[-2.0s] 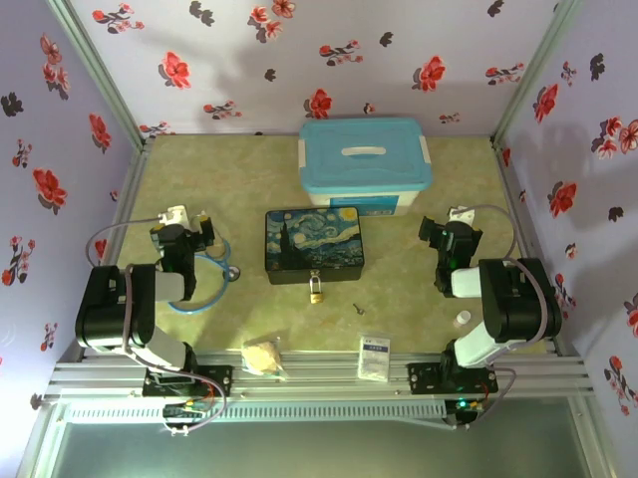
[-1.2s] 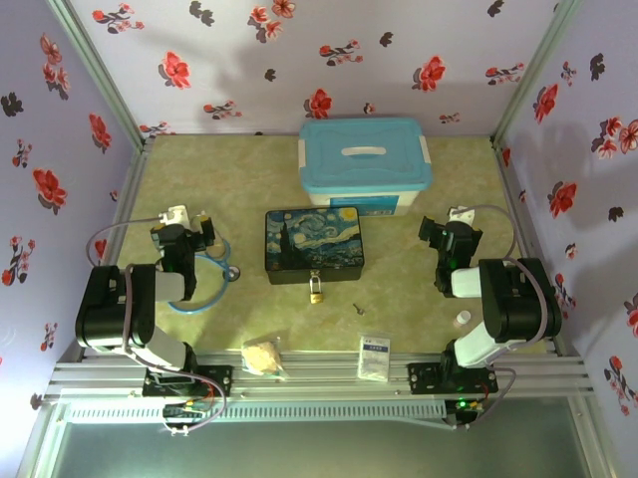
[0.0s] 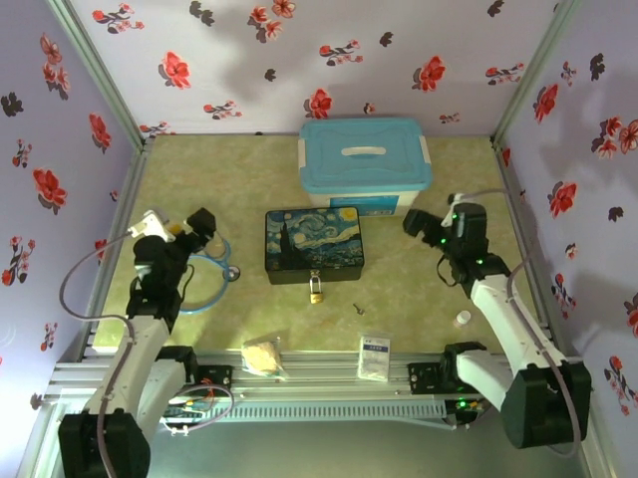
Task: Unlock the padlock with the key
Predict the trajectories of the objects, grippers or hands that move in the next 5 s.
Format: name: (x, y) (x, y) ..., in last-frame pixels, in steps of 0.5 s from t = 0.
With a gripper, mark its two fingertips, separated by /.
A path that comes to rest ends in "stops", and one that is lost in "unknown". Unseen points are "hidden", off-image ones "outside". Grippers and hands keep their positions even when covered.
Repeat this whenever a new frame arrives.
small metal key: (359, 309) (359, 309) hidden hidden hidden hidden (350, 310) (346, 301) (339, 307) (333, 306) hidden
robot's left gripper: (181, 225)/(205, 209) (257, 267)/(281, 259) (287, 283)/(310, 277) (286, 282)/(309, 273) (286, 282)/(309, 273) (287, 284)/(308, 275) (303, 301)/(320, 290) (319, 294)/(325, 275) (327, 286)/(325, 263) (328, 290)/(326, 267) (329, 287)/(327, 268)
robot's right gripper: (412, 215)/(443, 226) (371, 288)/(392, 289) (359, 313)/(372, 310) (355, 308)/(365, 306) (358, 310)/(367, 308) (360, 307)/(361, 306) (351, 302)/(352, 302) (337, 281)/(338, 281) (327, 284)/(328, 284) (323, 280)/(323, 279) (322, 287)/(323, 287)

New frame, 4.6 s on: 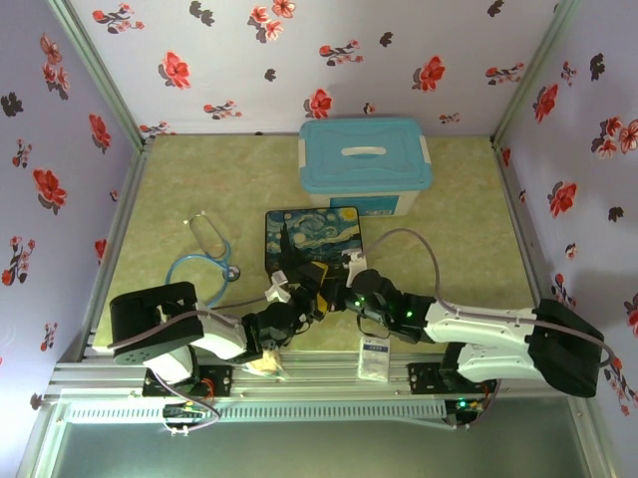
small metal key: (332, 306) hidden hidden hidden (322, 280) (322, 274) (322, 265) (322, 264) (324, 262) (331, 264) (343, 269)
robot's left gripper: (329, 290)/(327, 267) (329, 287)/(327, 268) (329, 285)/(328, 272) (329, 282)/(329, 279) (324, 280)/(324, 280) (325, 259)/(325, 259) (324, 247)/(324, 247) (325, 247)/(325, 247) (325, 246)/(325, 246) (307, 250)/(316, 248) (296, 268)/(313, 264)
robot's right gripper: (321, 281)/(321, 281) (324, 287)/(324, 287) (329, 289)/(330, 288) (332, 289)/(333, 288) (327, 283)/(347, 280) (331, 274)/(339, 271) (324, 274)/(328, 269) (320, 267)/(321, 263) (320, 263)/(320, 263) (329, 265)/(329, 265) (346, 271)/(346, 271)

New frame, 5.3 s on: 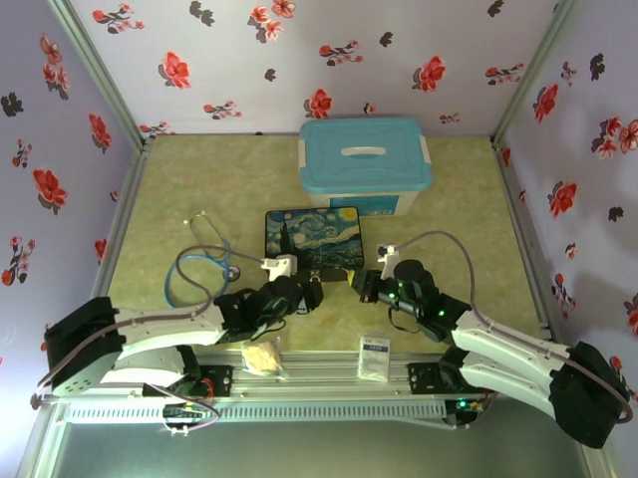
small metal key: (348, 272) (350, 277) (353, 282) (351, 289) (352, 293) (346, 298) (335, 297) (329, 293) (324, 289) (322, 285) (326, 278)
brass padlock: (316, 291) (316, 291) hidden hidden (315, 289) (313, 287) (314, 283) (314, 280) (310, 277) (309, 274) (315, 268)
Starry Night tin box: (314, 245) (314, 245) (314, 245) (314, 245) (313, 245) (309, 246) (307, 244) (306, 242) (303, 240) (302, 240) (307, 238)
robot's left gripper: (300, 287)/(319, 285) (299, 293)/(318, 293) (312, 291)/(328, 292) (318, 291)/(326, 291) (323, 291)/(327, 291) (320, 292)/(323, 291) (318, 287)/(320, 286) (319, 283)/(321, 282) (314, 280)/(316, 279) (315, 276)/(316, 275) (323, 269)/(324, 268)
robot's right gripper: (351, 274)/(351, 274) (354, 280)/(354, 280) (357, 283)/(357, 283) (355, 291)/(356, 291) (352, 293)/(352, 293) (352, 300)/(353, 301) (340, 302)/(340, 302) (333, 297)/(333, 297) (327, 292)/(328, 292) (326, 289)/(326, 289) (330, 277)/(330, 278)

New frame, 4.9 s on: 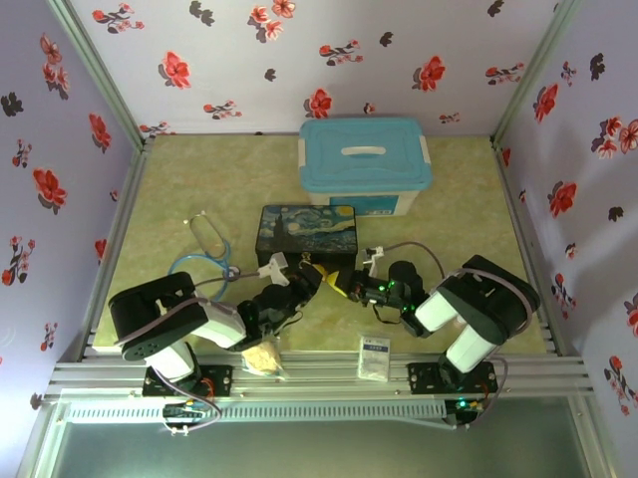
small metal key: (326, 278) (328, 278) (329, 282) (331, 286) (332, 291) (333, 293) hidden hidden hidden hidden hidden
brass padlock: (315, 268) (316, 268) (317, 273) (318, 278) (320, 282) (320, 284) (320, 286) (319, 289) (318, 289) (311, 289) (304, 290)
Starry Night tin box: (307, 238) (308, 237) (309, 239) (310, 241) (311, 243) (313, 244) (315, 246) (317, 248) (315, 248) (309, 246) (302, 245)
robot's left gripper: (322, 271)/(323, 269) (323, 270)/(324, 269) (323, 268)/(324, 267) (323, 279)/(324, 278) (325, 286)/(327, 284) (328, 287)/(329, 286) (330, 291)/(332, 290) (329, 291)/(331, 289) (326, 295)/(329, 292) (325, 296)/(327, 295) (312, 296)/(314, 294)
robot's right gripper: (329, 278)/(329, 279) (329, 278)/(329, 278) (328, 273)/(329, 279) (330, 285)/(336, 293) (345, 289)/(359, 287) (343, 311)/(355, 297) (332, 302)/(339, 292) (334, 297)/(336, 294) (328, 304)/(329, 303) (321, 308)/(326, 303) (324, 297)/(336, 287)

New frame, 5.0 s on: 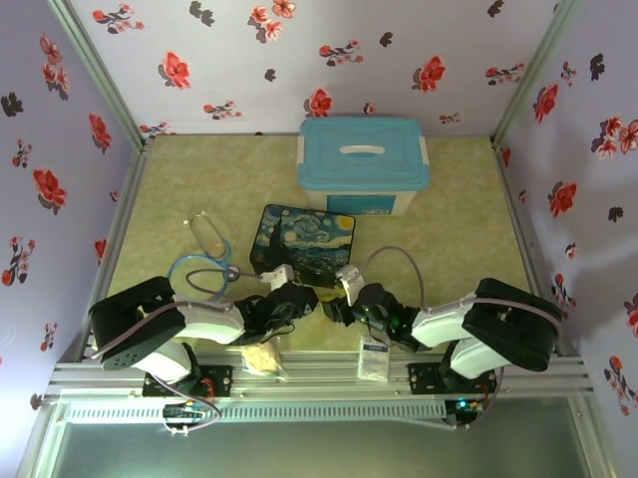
robot's left gripper: (312, 296)/(314, 294) (304, 298)/(311, 296) (292, 300)/(299, 299) (284, 301)/(293, 301) (291, 300)/(301, 301) (287, 287)/(308, 286) (255, 282)/(274, 276) (255, 288)/(272, 282) (256, 289)/(273, 283) (255, 288)/(273, 282) (247, 258)/(268, 253)
robot's right gripper: (324, 297)/(336, 287) (326, 287)/(338, 280) (327, 288)/(339, 282) (327, 289)/(339, 282) (328, 289)/(340, 282) (331, 287)/(347, 282) (302, 296)/(318, 292) (294, 291)/(304, 289) (292, 296)/(303, 293) (292, 294)/(298, 292) (298, 293)/(300, 292)

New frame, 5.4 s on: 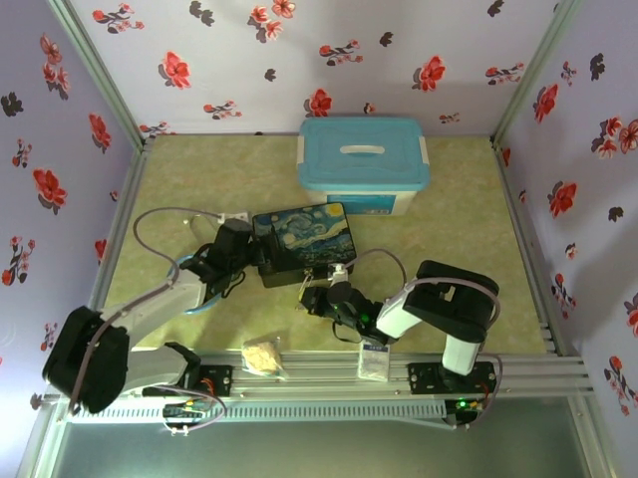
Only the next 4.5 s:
small metal key: (298, 307) (297, 305) (297, 300) (299, 297) (303, 293) (309, 288) (309, 287) (314, 286) (324, 283) (337, 284)
brass padlock: (304, 290) (305, 288) (308, 286) (311, 284) (316, 282) (324, 279) (325, 278) (331, 277) (341, 274) (354, 273)
Starry Night tin box: (304, 244) (309, 244) (313, 243) (316, 242) (319, 243) (325, 244) (326, 241) (331, 241) stops
robot's left gripper: (246, 243)/(270, 240) (258, 241)/(276, 239) (263, 239)/(278, 237) (265, 239)/(279, 237) (269, 237)/(282, 235) (267, 241)/(284, 238) (278, 241)/(292, 239) (282, 237)/(294, 234) stops
robot's right gripper: (303, 293)/(306, 293) (303, 291)/(306, 292) (306, 287)/(308, 289) (308, 282)/(309, 285) (318, 282)/(319, 284) (321, 277)/(322, 279) (320, 279)/(321, 281) (327, 275)/(328, 277) (339, 273)/(340, 274) (349, 274)/(351, 276)

